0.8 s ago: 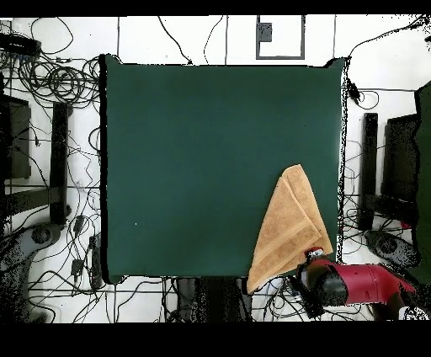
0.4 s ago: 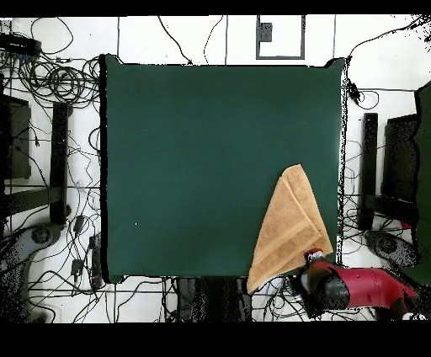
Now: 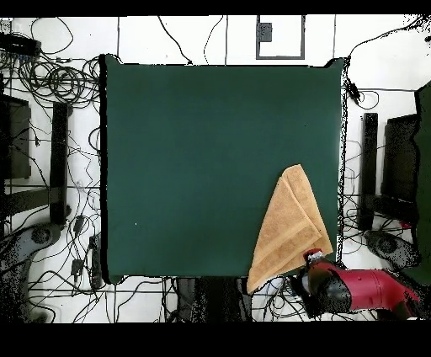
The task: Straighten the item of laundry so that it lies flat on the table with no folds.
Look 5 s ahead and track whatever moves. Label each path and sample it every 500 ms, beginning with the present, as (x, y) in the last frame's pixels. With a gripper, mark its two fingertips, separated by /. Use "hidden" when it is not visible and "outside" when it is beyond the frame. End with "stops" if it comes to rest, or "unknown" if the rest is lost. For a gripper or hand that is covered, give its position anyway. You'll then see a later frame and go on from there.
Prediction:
robot gripper: (306, 253)/(316, 250) (308, 254)/(317, 250) (308, 253)/(317, 249) (307, 251)/(316, 247) (304, 250)/(313, 245) (300, 249)/(308, 244) (298, 248)/(305, 242) (296, 248)/(303, 242) (296, 248)/(304, 242) (298, 249)/(306, 243) (302, 251)/(309, 244)

